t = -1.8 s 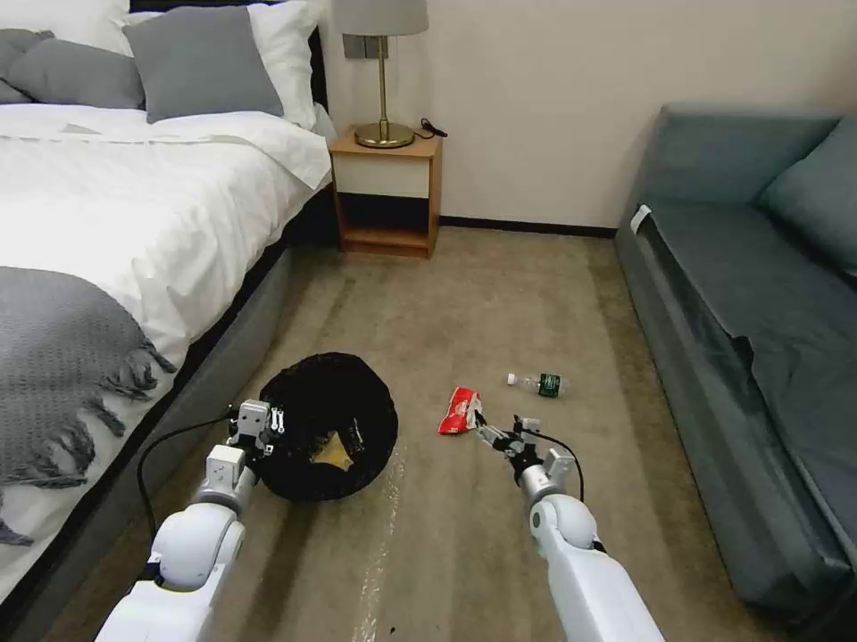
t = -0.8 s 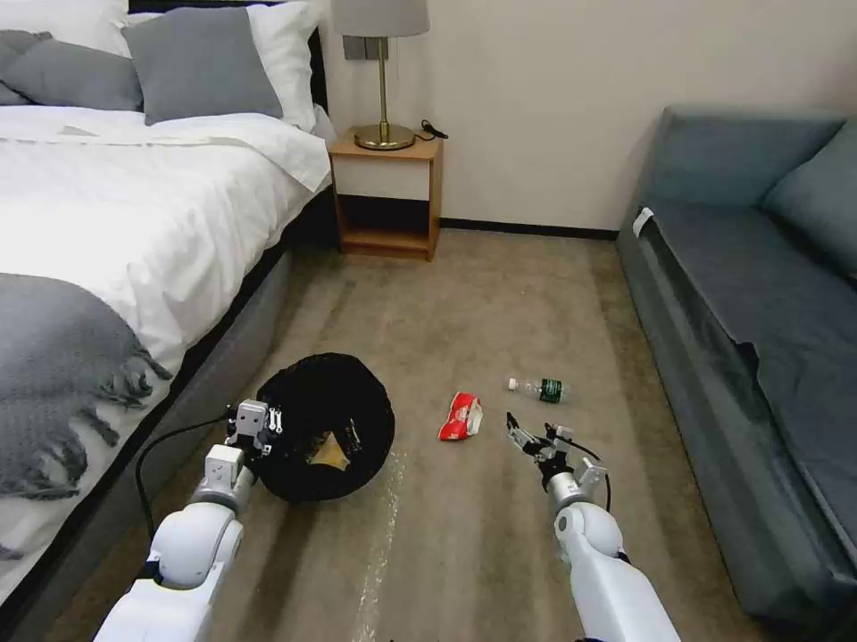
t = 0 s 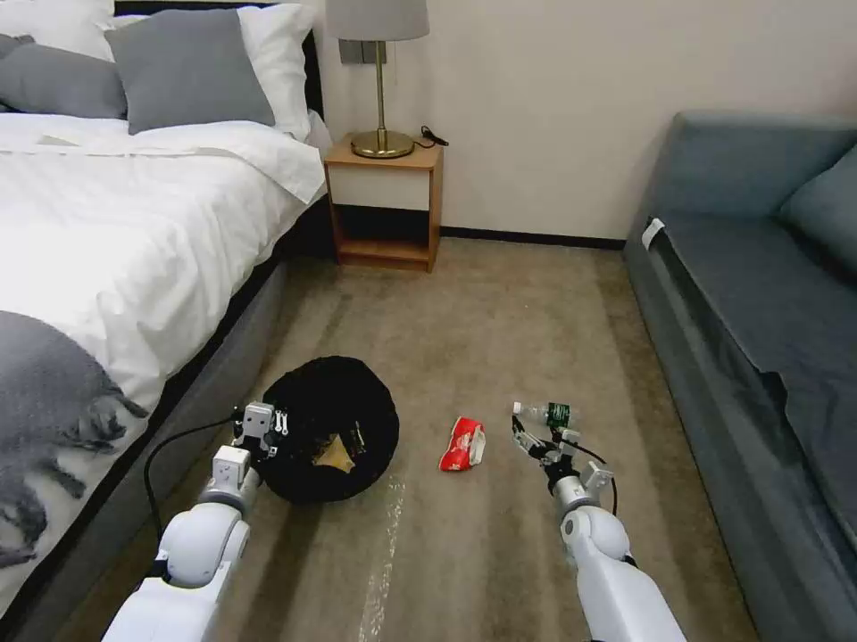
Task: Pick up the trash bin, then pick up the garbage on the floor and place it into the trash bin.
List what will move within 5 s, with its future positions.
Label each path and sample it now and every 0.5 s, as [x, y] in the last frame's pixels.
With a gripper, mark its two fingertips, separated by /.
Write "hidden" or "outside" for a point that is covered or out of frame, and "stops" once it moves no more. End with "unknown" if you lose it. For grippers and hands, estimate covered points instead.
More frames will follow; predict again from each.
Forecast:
black-lined trash bin: [327, 429] [328, 431] [330, 432] [328, 431] [328, 430] [330, 429] [337, 433] [342, 438] stops
red snack wrapper: [463, 445] [466, 469] [469, 499] [474, 535] [477, 567] [478, 579] [478, 579] [478, 579] [479, 578] [485, 570] [489, 527]
clear plastic bottle with green label: [548, 413] [556, 433] [565, 458] [576, 491] [584, 520] [588, 531] stops
robot's left gripper: [282, 396]/[284, 396] [282, 398]/[284, 398] [284, 399]/[286, 400] [284, 397]/[286, 398] [283, 395]/[285, 396] [289, 392]/[290, 393] [296, 394]/[298, 395] [301, 399]/[303, 400] stops
robot's right gripper: [551, 430]/[514, 420] [550, 432]/[513, 422] [550, 434]/[514, 425] [547, 430]/[508, 430] [521, 452]/[484, 472] [522, 501]/[497, 541] [517, 534]/[493, 577] [516, 547]/[491, 587] [509, 555]/[491, 585] [504, 567]/[499, 575] [507, 544]/[506, 544]

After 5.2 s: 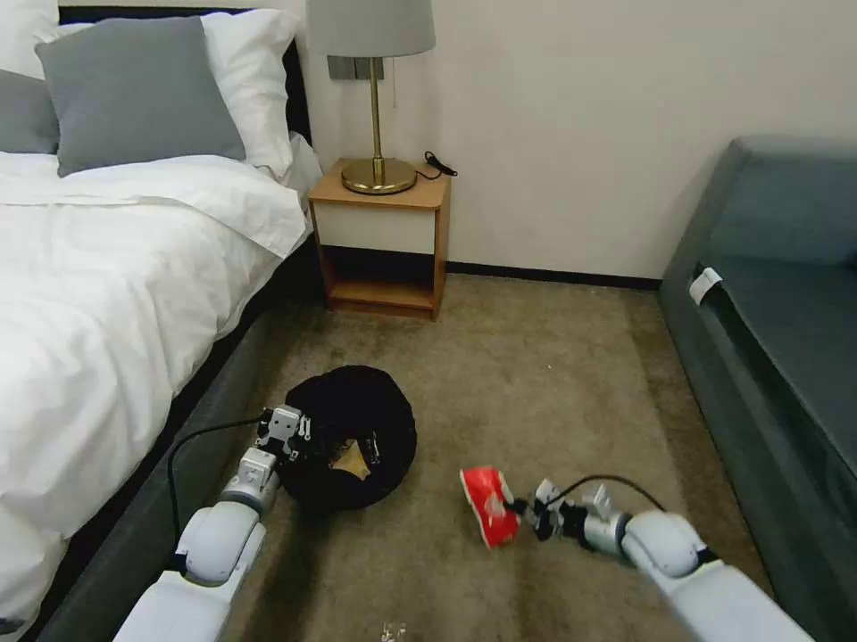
black-lined trash bin: [347, 439] [349, 436] [355, 436] [363, 439] [363, 440] [361, 443] [360, 443] [359, 443] [360, 443] [363, 447] [367, 445]
red snack wrapper: [490, 506] [495, 405] [415, 380] [374, 407] [375, 438] stops
robot's left gripper: [306, 399]/[308, 400] [310, 396]/[312, 397] [317, 396]/[319, 396] [323, 398]/[325, 399] [325, 400]/[327, 401] [321, 405]/[323, 406] [321, 404]/[323, 405] [320, 405]/[322, 406] [322, 405]/[324, 405] stops
robot's right gripper: [508, 509]/[508, 510] [515, 405]/[515, 405] [440, 379]/[440, 380] [399, 403]/[399, 403] [389, 414]/[384, 423] [399, 414]/[379, 446] [453, 336]/[419, 370] [560, 358]/[528, 388] [581, 425]/[554, 460] [579, 484]/[560, 525] [603, 500]/[584, 539]

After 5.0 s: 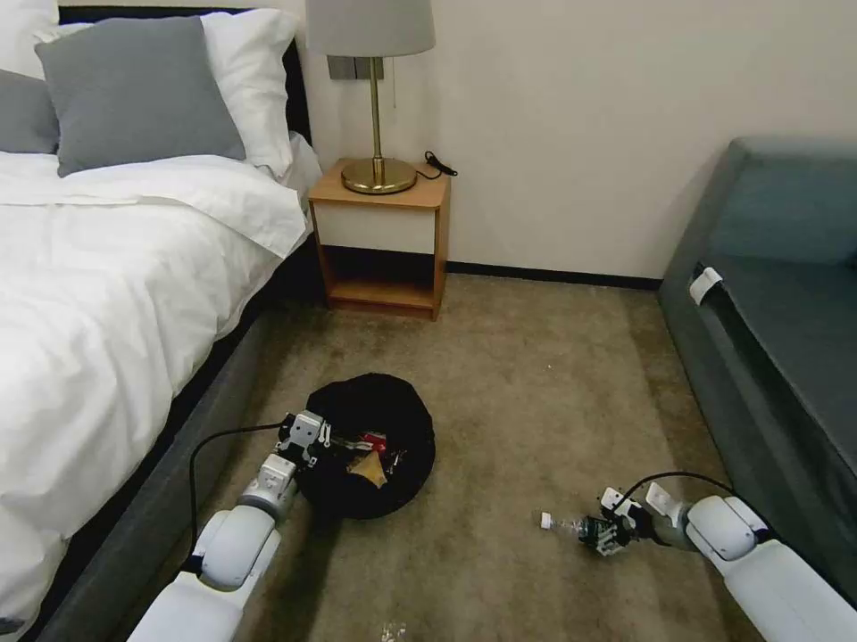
black-lined trash bin: [367, 445] [364, 443] [360, 441] [360, 443] [360, 448] [369, 447] [373, 446] [375, 444] [377, 446] [373, 437] [366, 421]
red snack wrapper: [372, 444] [371, 441] [368, 439] [368, 440] [367, 445] [374, 443] [378, 445] [382, 442] [384, 444] [382, 438] [377, 427]
clear plastic bottle with green label: [588, 531] [588, 530] [589, 528] [593, 504] [584, 420] [516, 365] [432, 396] [399, 411] [400, 412] [389, 416] [370, 423]
robot's right gripper: [603, 500]/[584, 539] [615, 509]/[597, 549] [609, 524]/[600, 546] [606, 514]/[603, 520] [592, 428]/[588, 433] [527, 358]/[523, 364] [449, 404]/[445, 411] [413, 421]/[409, 428] [418, 416]/[404, 435] [444, 405]/[415, 445] [515, 371]/[480, 405]

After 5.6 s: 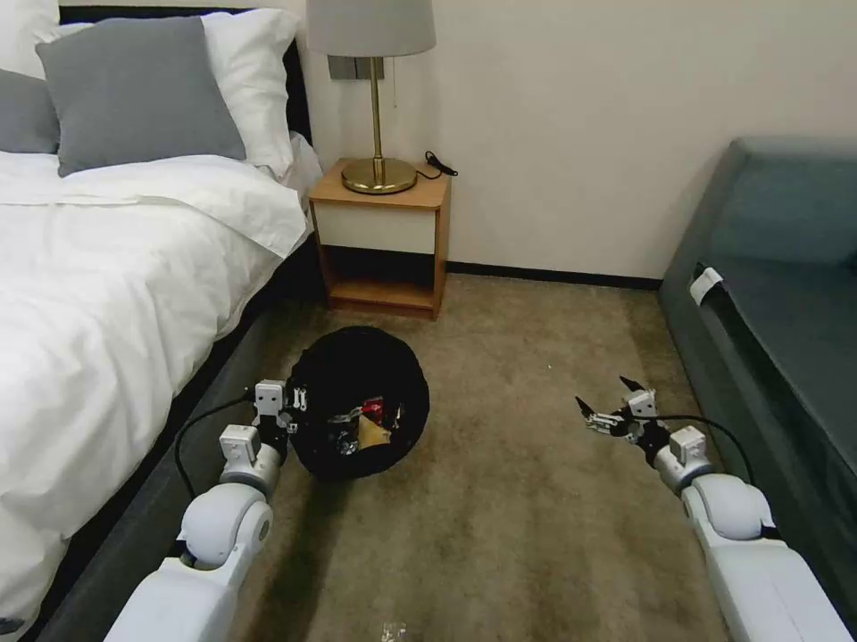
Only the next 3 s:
black-lined trash bin: [358, 403] [355, 409] [352, 422] [351, 437] stops
red snack wrapper: [372, 413] [376, 420] [370, 429] [358, 438] stops
robot's left gripper: [302, 375]/[304, 375] [297, 393]/[298, 392] [298, 419]/[299, 418] [284, 418]/[309, 402] [265, 380]/[319, 376] [310, 367]/[367, 382] [328, 383]/[384, 399]
robot's right gripper: [623, 380]/[578, 400] [652, 403]/[602, 416] [662, 408]/[611, 420] [662, 410]/[610, 422] [661, 408]/[610, 407] [643, 415]/[595, 404] [631, 423]/[587, 407]

